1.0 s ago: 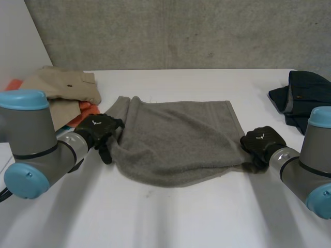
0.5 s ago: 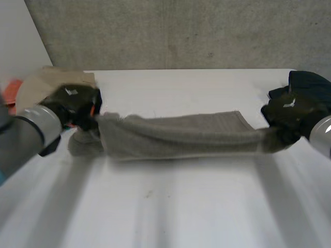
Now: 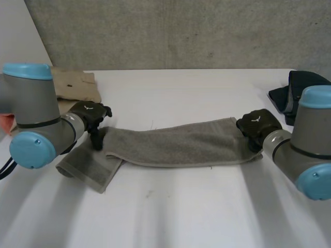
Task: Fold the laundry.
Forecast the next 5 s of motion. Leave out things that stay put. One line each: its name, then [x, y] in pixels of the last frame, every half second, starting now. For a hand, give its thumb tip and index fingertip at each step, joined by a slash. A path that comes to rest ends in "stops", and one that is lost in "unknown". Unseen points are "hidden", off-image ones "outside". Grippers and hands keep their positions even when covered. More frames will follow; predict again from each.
grey towel: [160, 150] [162, 148] [165, 145] [167, 144] [171, 145] [171, 146] [166, 147] [164, 145] [167, 45] [167, 63] [176, 121]
left robot hand: [98, 148]/[110, 115] [94, 154]/[106, 128] [90, 161]/[102, 142] [87, 161]/[99, 144] [85, 157]/[96, 136] [83, 153]/[93, 133] [81, 149]/[89, 133] [81, 144]/[88, 130] outside [72, 72]/[82, 59] [93, 152]/[103, 132]
right robot hand: [253, 150]/[239, 129] [249, 156]/[234, 136] [244, 162]/[229, 142] [243, 165]/[227, 145] [244, 165]/[228, 146] [246, 164]/[230, 145] [251, 162]/[234, 142] [250, 154]/[234, 134] outside [274, 70]/[266, 55] [261, 146]/[249, 127]

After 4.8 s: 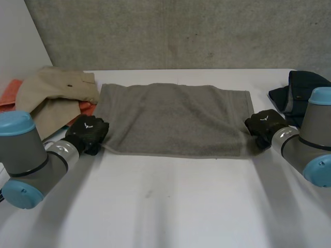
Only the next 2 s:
grey towel: [176, 121] [175, 121] [175, 121] [176, 132] [180, 144]
left robot hand: [95, 152]/[106, 133] [90, 152]/[98, 130] [86, 146]/[92, 125] [74, 147]/[83, 132] [75, 147]/[85, 132]
right robot hand: [261, 147]/[248, 128] [263, 145]/[250, 126] [264, 144]/[252, 125] [276, 157]/[261, 138] [286, 153]/[272, 133]

